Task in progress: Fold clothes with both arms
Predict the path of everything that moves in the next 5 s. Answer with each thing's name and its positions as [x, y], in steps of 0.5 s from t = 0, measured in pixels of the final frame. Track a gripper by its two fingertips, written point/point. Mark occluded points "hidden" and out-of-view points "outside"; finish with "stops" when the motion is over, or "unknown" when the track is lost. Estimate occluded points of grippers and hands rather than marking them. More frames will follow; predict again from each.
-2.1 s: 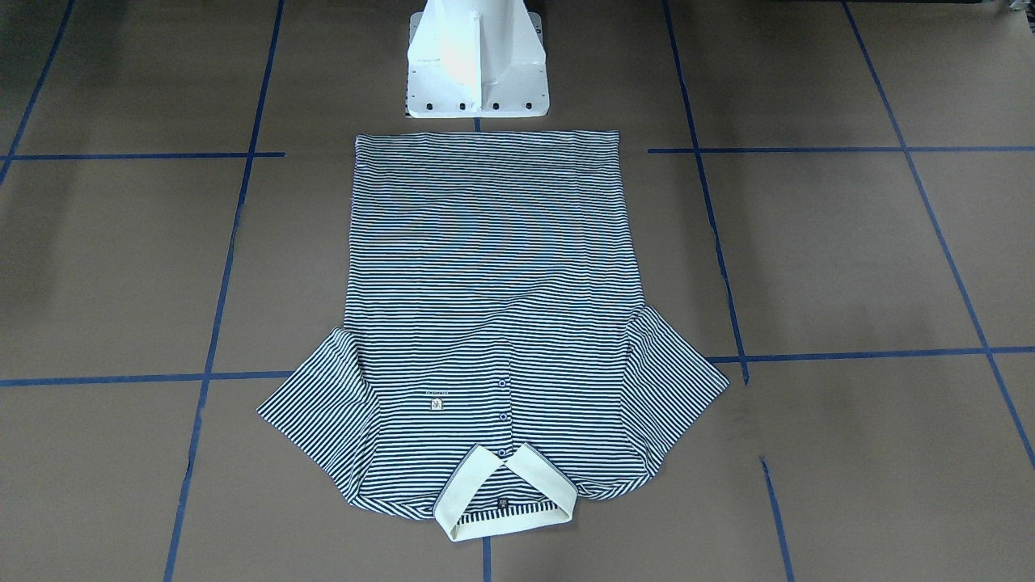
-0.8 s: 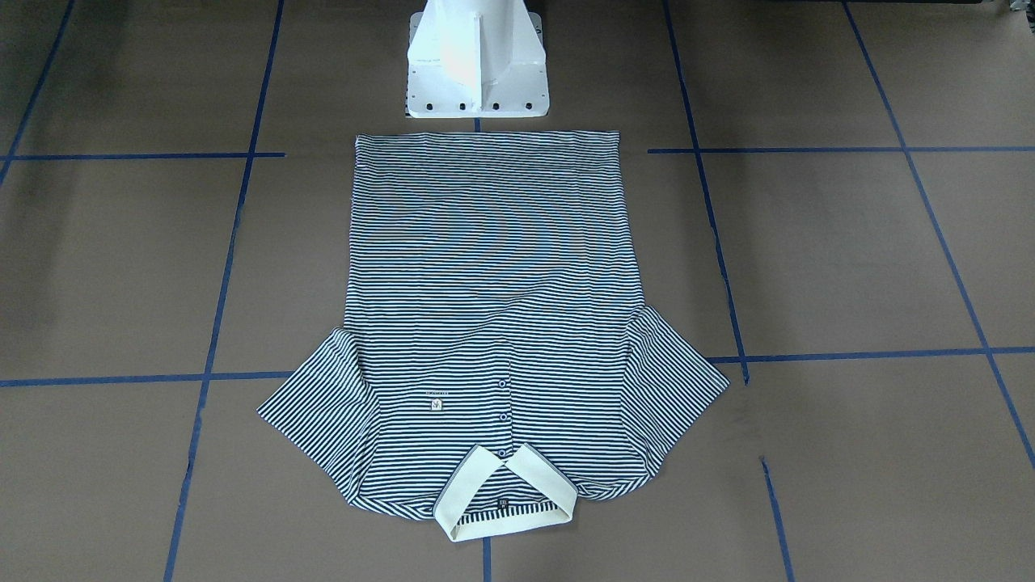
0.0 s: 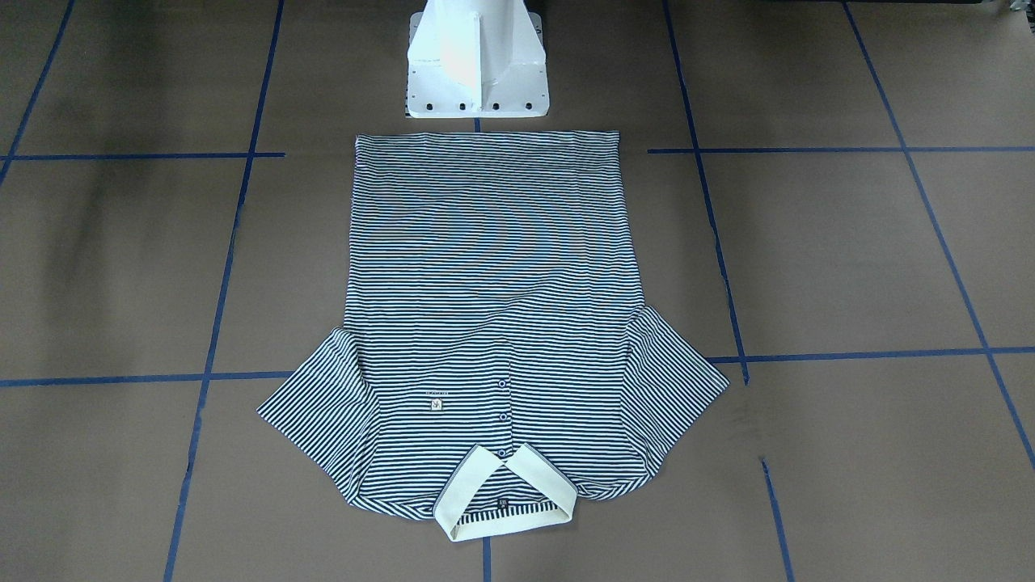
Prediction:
robot's right gripper: outside [177, 383]/[115, 389] [283, 418]/[240, 420] [284, 424]/[247, 426] [288, 419]/[252, 421] [288, 416]/[253, 418] [276, 417]/[273, 417] [295, 406]/[295, 406] [403, 392]/[403, 392] [444, 394]/[443, 394] [468, 395]/[425, 390]

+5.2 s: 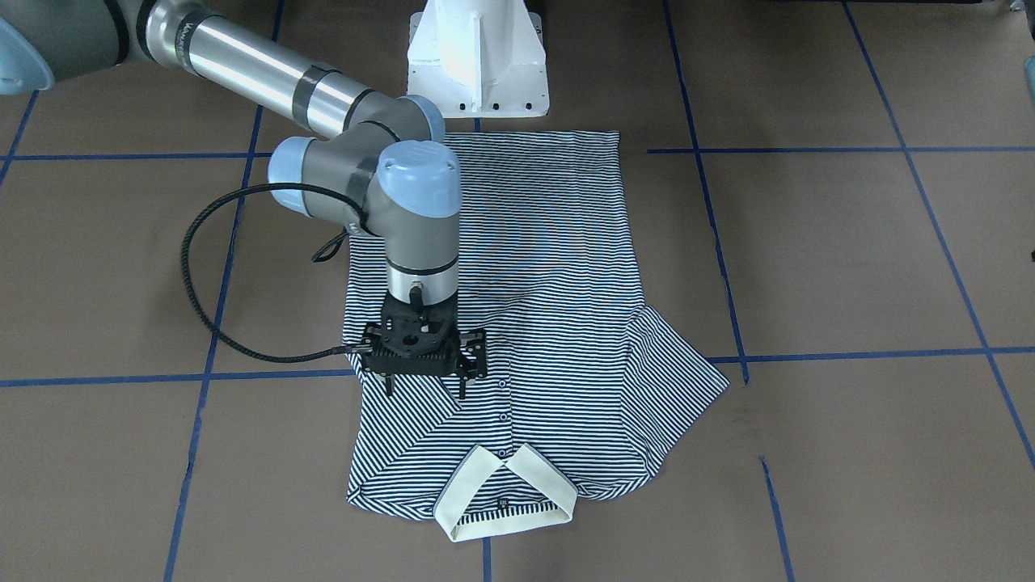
robot's left gripper: outside [948, 354]/[885, 330] [791, 365]/[748, 359] [738, 371]/[701, 371] [737, 389]/[702, 389] [733, 389]/[700, 389] [727, 389]/[701, 388] [706, 389]/[705, 389] [660, 384]/[659, 384] [592, 372]/[591, 372] [567, 377]/[566, 377]
robot's right gripper: [458, 397]/[395, 394] [305, 387]/[230, 401] [201, 376]/[126, 398] [193, 376]/[119, 398] stops

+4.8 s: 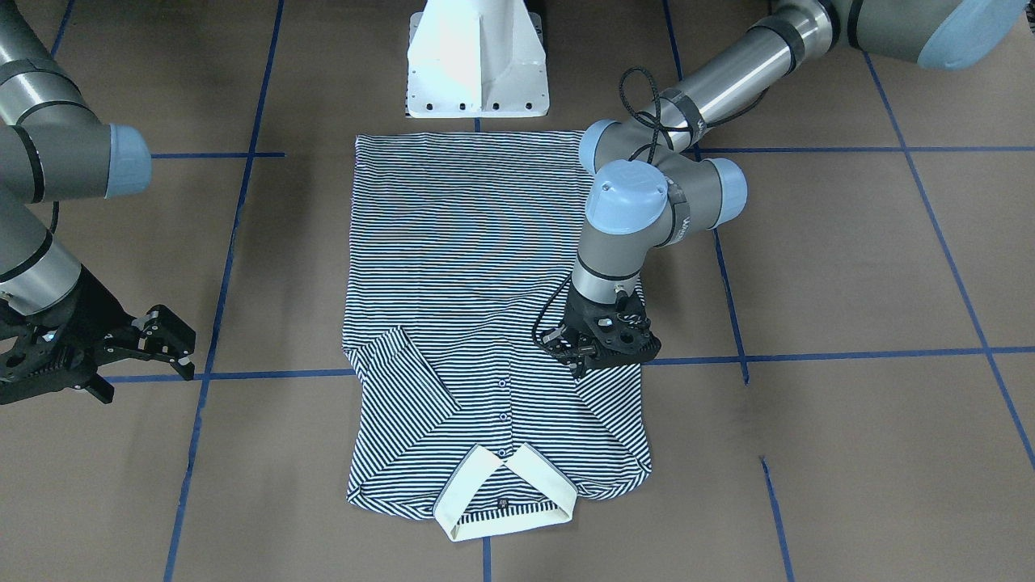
robot's left gripper: [578, 374]/[577, 374] [573, 375]/[554, 376] [609, 339]/[552, 334] [625, 271]/[569, 259] [616, 185]/[568, 175] [619, 147]/[582, 145] [616, 135]/[585, 135] [617, 135]/[588, 135] [619, 135]/[590, 136] [621, 136]/[593, 137] [606, 137]/[604, 137]
robot's right gripper: [190, 377]/[116, 398] [195, 374]/[121, 396] [275, 329]/[208, 345] [376, 220]/[322, 225] [408, 155]/[359, 154] [410, 147]/[362, 146] stops

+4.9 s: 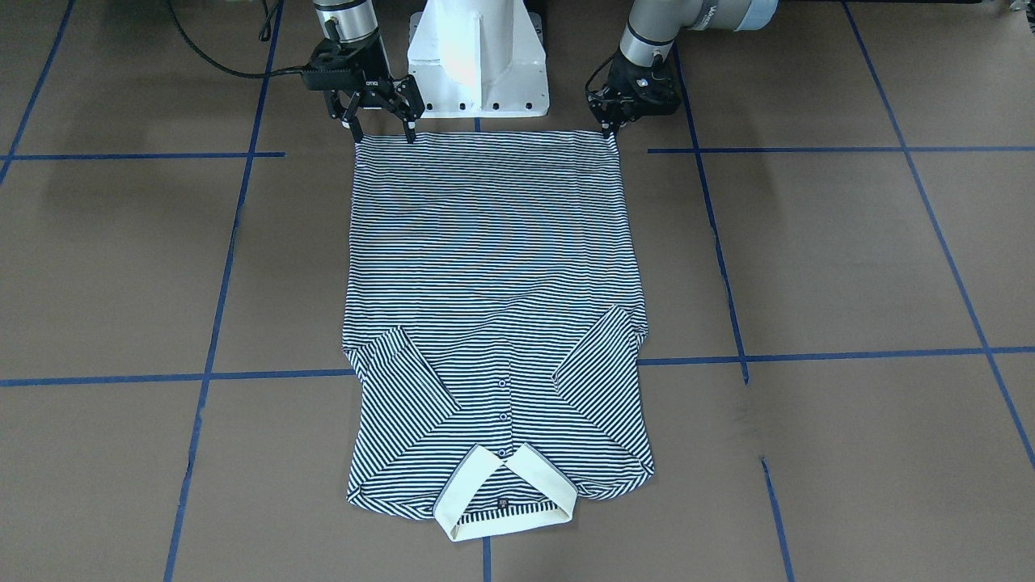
striped polo shirt: [495, 330] [495, 330] [495, 330] [494, 325] [493, 303] [491, 280] [490, 258] [489, 237] [491, 252] [495, 280] [498, 309]
robot's left gripper: [611, 137]/[600, 138] [603, 135]/[602, 135] [600, 133]/[600, 133] [600, 133]/[599, 133] [601, 133]/[600, 133] [598, 117]/[597, 117] [598, 5]/[597, 5] [599, 19]/[598, 19] [630, 112]/[629, 112] [650, 222]/[648, 222] [666, 324]/[665, 324]
robot's right gripper: [413, 143]/[364, 143] [406, 142]/[358, 141] [392, 139]/[352, 136] [383, 141]/[352, 138] [371, 142]/[364, 142] [366, 123]/[366, 123] [331, 34]/[330, 34] [329, 40]/[328, 40] [321, 136]/[320, 136] [338, 269]/[337, 269] [341, 360]/[340, 360]

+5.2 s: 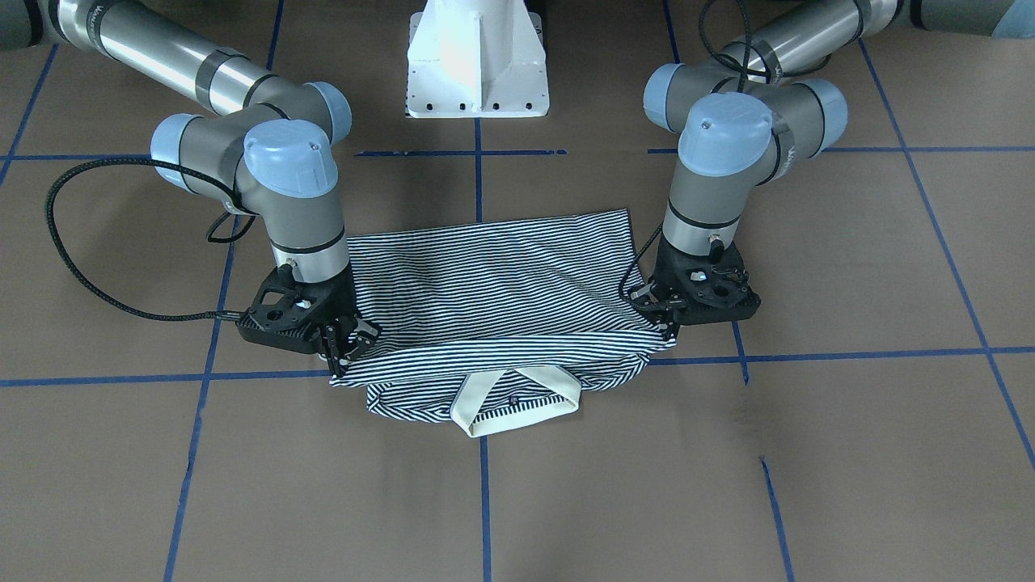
striped polo shirt: [500, 318] [500, 318] [500, 318] [500, 318] [500, 318] [500, 318] [500, 318] [513, 326] [561, 352] [608, 379] [645, 399]
robot's left gripper: [668, 335]/[666, 335] [668, 338]/[667, 339] [689, 330]/[648, 329] [691, 271]/[634, 264] [650, 230]/[613, 230] [632, 221]/[607, 221] [621, 219]/[610, 219] [633, 224]/[632, 224] [711, 287]/[710, 287] [783, 415]/[782, 415] [807, 499]/[806, 499]
robot's right gripper: [342, 373]/[340, 373] [344, 381]/[341, 380] [366, 380]/[313, 374] [347, 373]/[281, 373] stops

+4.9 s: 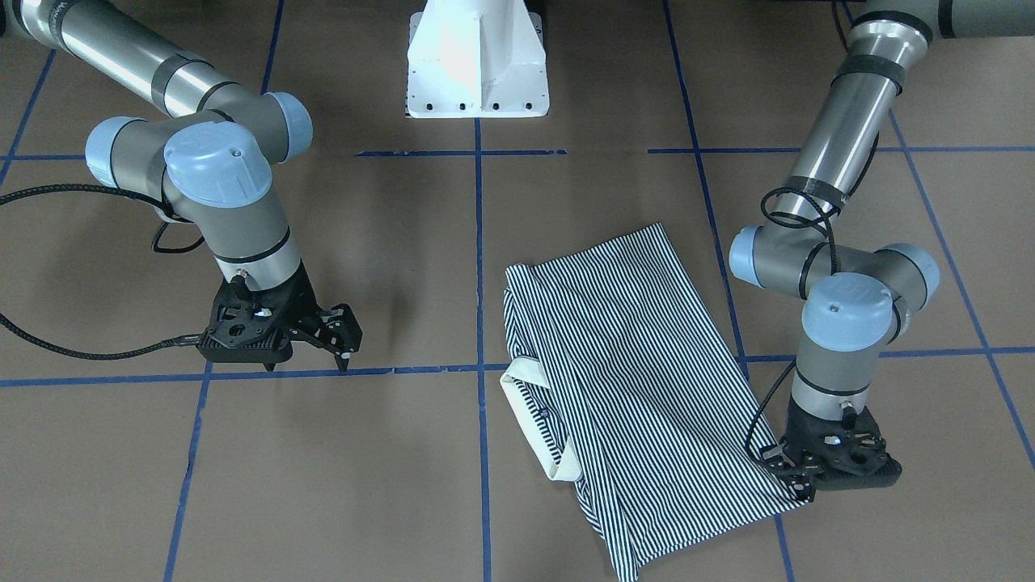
striped polo shirt: [645, 399] [645, 399] [645, 399] [645, 399] [645, 399] [645, 399] [599, 380] [551, 360] [503, 340] [493, 336] [487, 333]
robot's left gripper: [804, 495]/[803, 495] [844, 496]/[806, 492] [866, 480]/[795, 470] [865, 479]/[794, 469] [863, 479]/[792, 468] [862, 479]/[791, 468] [858, 478]/[788, 467] [854, 477]/[784, 466] [851, 474]/[781, 462] [849, 465]/[779, 453] [844, 463]/[775, 450]
robot's right gripper: [344, 368]/[278, 368] [392, 355]/[330, 351] [493, 366]/[449, 354] [537, 373]/[502, 362] [532, 382]/[500, 371] [520, 382]/[509, 379] [504, 375]/[502, 374] [424, 328]/[422, 328] [389, 285]/[387, 285] [377, 284]/[375, 284] [379, 281]/[365, 280]

